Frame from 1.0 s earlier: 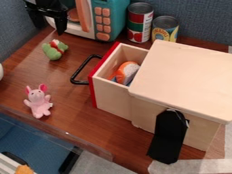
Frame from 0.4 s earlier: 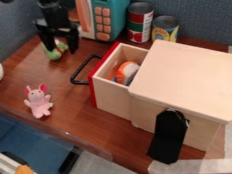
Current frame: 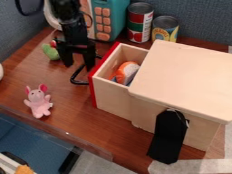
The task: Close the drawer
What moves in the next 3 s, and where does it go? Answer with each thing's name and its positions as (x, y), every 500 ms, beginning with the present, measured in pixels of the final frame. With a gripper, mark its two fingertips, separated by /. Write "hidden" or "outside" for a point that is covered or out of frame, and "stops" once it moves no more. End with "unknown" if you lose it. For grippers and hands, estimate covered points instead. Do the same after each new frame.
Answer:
wooden drawer with red front: (117, 80) (119, 81) (121, 82) (137, 88) (149, 90) (150, 92) (150, 93)
black robot gripper: (69, 66)/(90, 70) (74, 72)/(87, 74) (80, 78)/(84, 78) (93, 83)/(98, 84) (103, 83)/(108, 84) (98, 78)/(108, 81) (95, 75)/(108, 79)

